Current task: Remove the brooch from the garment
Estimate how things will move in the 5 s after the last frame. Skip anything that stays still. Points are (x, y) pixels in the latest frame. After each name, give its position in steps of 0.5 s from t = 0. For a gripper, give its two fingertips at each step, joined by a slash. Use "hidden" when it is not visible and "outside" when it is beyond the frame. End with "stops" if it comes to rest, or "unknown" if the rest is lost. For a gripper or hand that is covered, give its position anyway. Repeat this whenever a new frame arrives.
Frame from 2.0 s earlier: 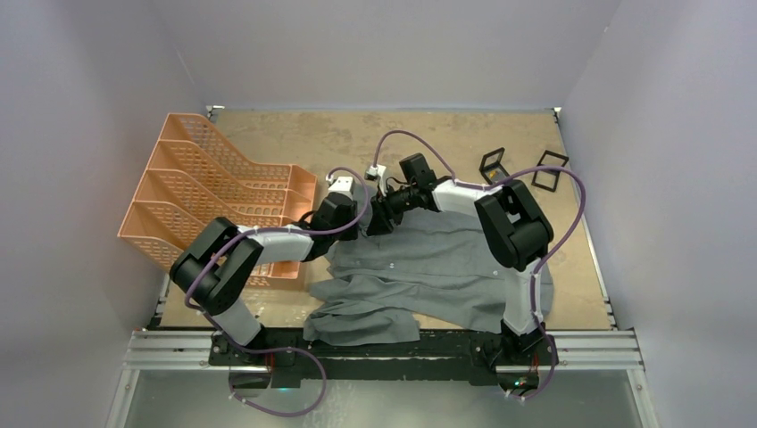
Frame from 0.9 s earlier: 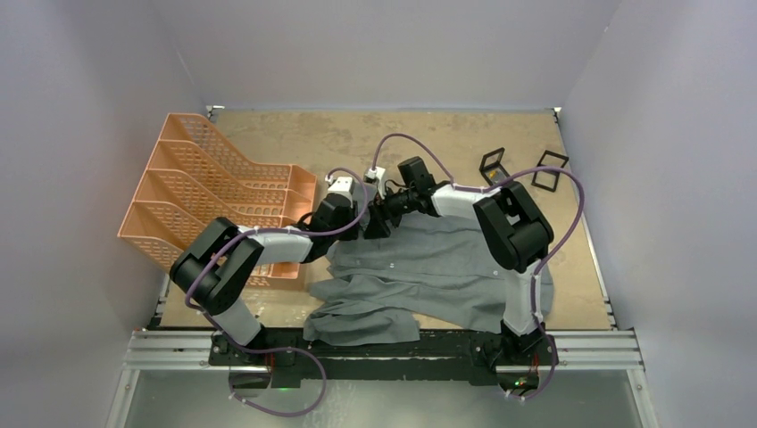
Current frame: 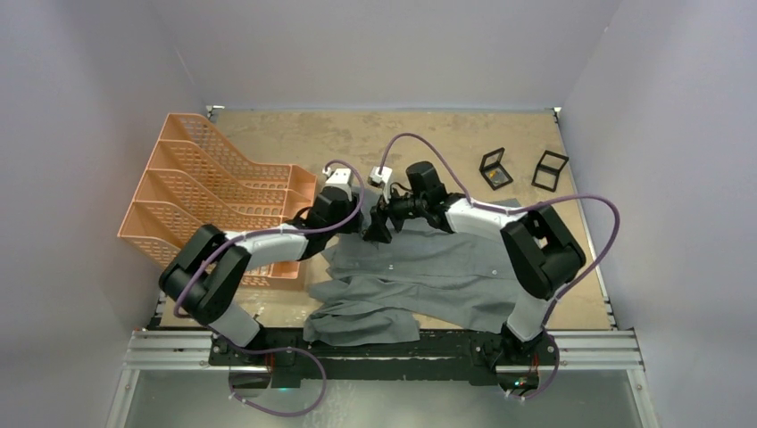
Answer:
robot's left gripper: (350, 216)/(362, 217) (339, 221)/(353, 222) (329, 232)/(342, 233) (325, 232)/(338, 232) (326, 232)/(339, 233) (337, 233)/(350, 234) (346, 220)/(358, 220) (346, 217)/(355, 217) stops
robot's right gripper: (364, 237)/(372, 217) (357, 239)/(368, 217) (362, 243)/(370, 223) (362, 241)/(370, 220) (370, 229)/(378, 215) (370, 221)/(375, 212) (366, 220)/(375, 207) (365, 228)/(374, 209) stops

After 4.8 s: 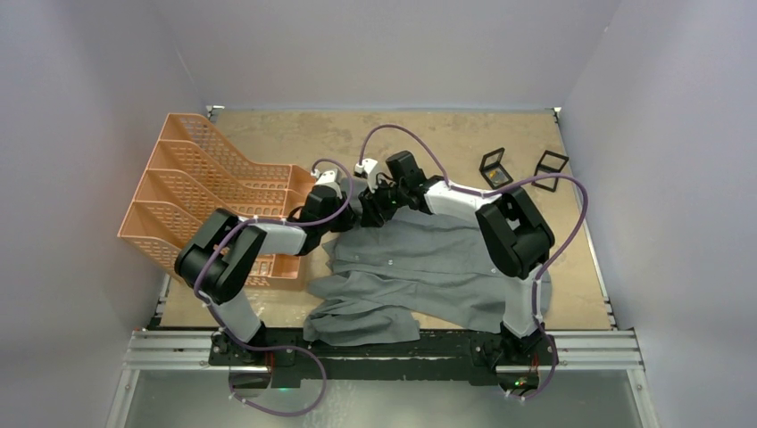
robot's left gripper: (352, 217)/(356, 216) (353, 216)/(357, 216) (347, 220)/(353, 219) (350, 221)/(358, 223) (350, 221)/(359, 225) (356, 220)/(365, 226) (361, 218)/(370, 225) (366, 212)/(375, 219) stops
robot's right gripper: (362, 224)/(368, 215) (364, 231)/(370, 222) (367, 219)/(375, 213) (365, 224)/(372, 219) (366, 220)/(373, 216) (366, 222)/(374, 217) (374, 227)/(384, 219) (381, 220)/(391, 206) (380, 222)/(387, 210) (378, 216)/(383, 208) (375, 216)/(379, 208)

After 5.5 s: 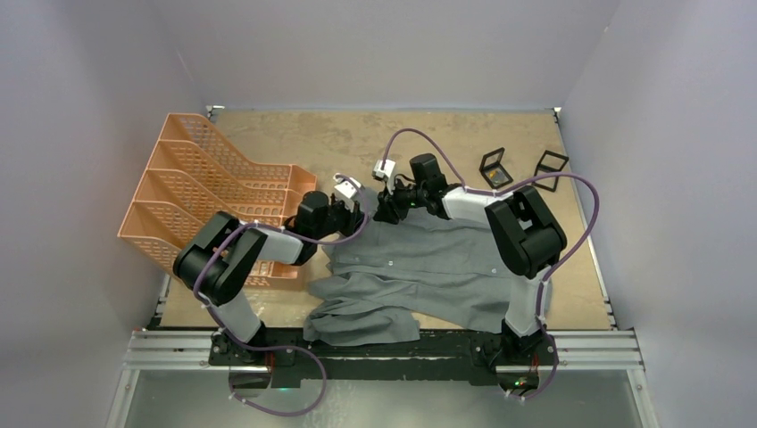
robot's left gripper: (366, 215)/(368, 216) (368, 216)/(369, 217) (367, 214)/(368, 215) (370, 216)/(371, 216) (369, 221)/(378, 230) (372, 193)/(394, 196) (360, 222)/(380, 225) (356, 226)/(375, 228) (362, 222)/(368, 223) (360, 231)/(375, 233) (359, 223)/(379, 224)
robot's right gripper: (374, 218)/(377, 210) (373, 219)/(376, 210) (385, 219)/(389, 211) (385, 211)/(388, 205) (390, 220)/(395, 217) (398, 214)/(406, 211) stops

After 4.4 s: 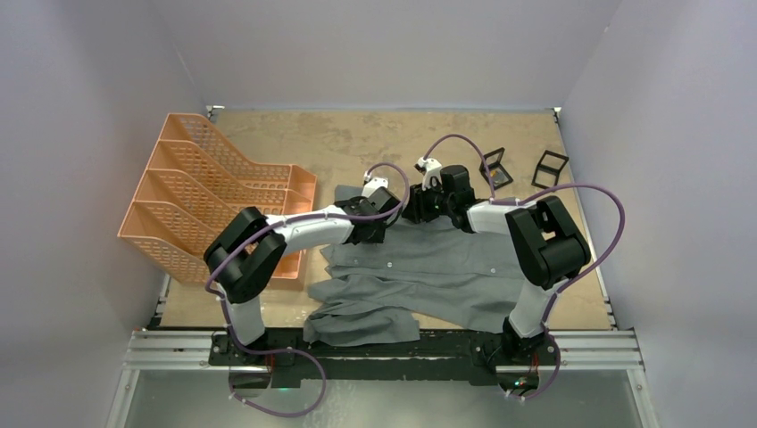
robot's left gripper: (361, 231)/(374, 233) (359, 223)/(379, 225) (358, 223)/(378, 221) (361, 227)/(377, 223) (360, 230)/(375, 226) (358, 229)/(374, 226) (356, 225)/(374, 224) (358, 224)/(374, 223) (361, 224)/(373, 224) (380, 214)/(391, 218) (400, 196)/(408, 205)
robot's right gripper: (403, 214)/(411, 210) (403, 215)/(411, 211) (402, 216)/(410, 212) (401, 215)/(410, 211) (401, 216)/(409, 212) (400, 216)/(408, 212) (399, 217)/(407, 213) (398, 216)/(406, 212) (393, 220)/(400, 215) (393, 216)/(400, 211) (415, 203)/(423, 199)

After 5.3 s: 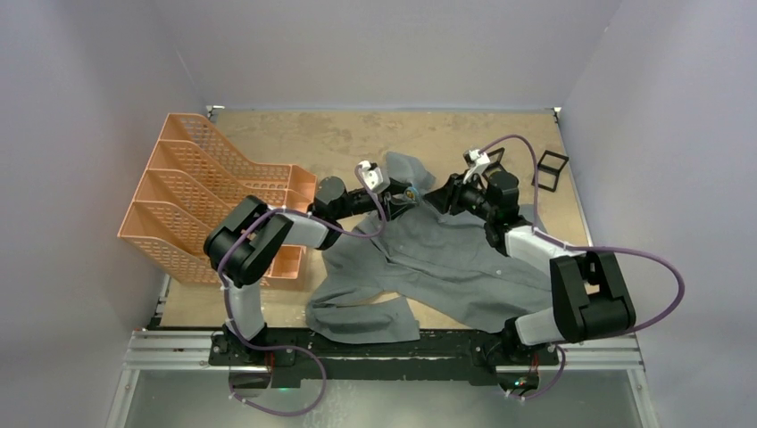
small brooch: (409, 195) (409, 205) (409, 209) (410, 211) hidden hidden hidden hidden hidden hidden hidden
robot's left gripper: (414, 190)/(418, 202) (414, 203)/(416, 216) (414, 203)/(415, 216) (415, 205)/(416, 219) (417, 205)/(418, 219) (407, 193)/(419, 212) (353, 255)/(366, 259) (352, 240)/(362, 240) (363, 199)/(379, 205) (388, 212)/(401, 227) (412, 200)/(426, 216)
robot's right gripper: (425, 195)/(432, 192) (422, 192)/(429, 188) (413, 203)/(419, 199) (411, 203)/(415, 201) (411, 207)/(412, 206) (414, 204)/(415, 203) stops

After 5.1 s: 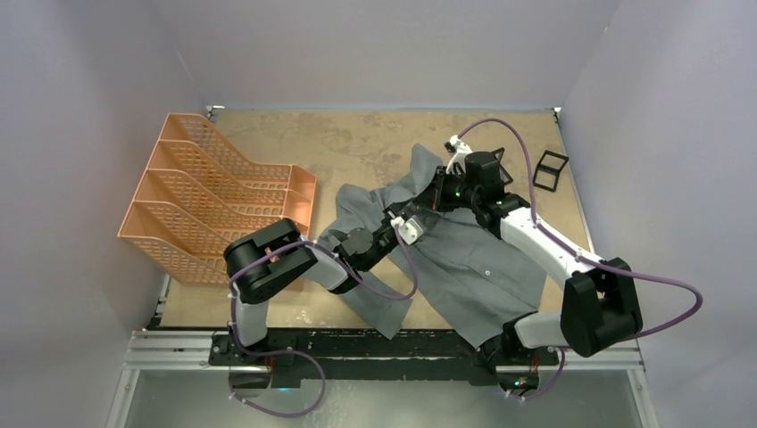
robot's left gripper: (416, 199)/(428, 214) (418, 202)/(421, 206) (414, 204)/(415, 205) (400, 208)/(401, 209) (403, 214)/(404, 215) (409, 207)/(410, 208) (411, 206)/(412, 206) (407, 198)/(408, 199) (397, 185)/(398, 186) (406, 204)/(406, 205) (411, 208)/(411, 210)

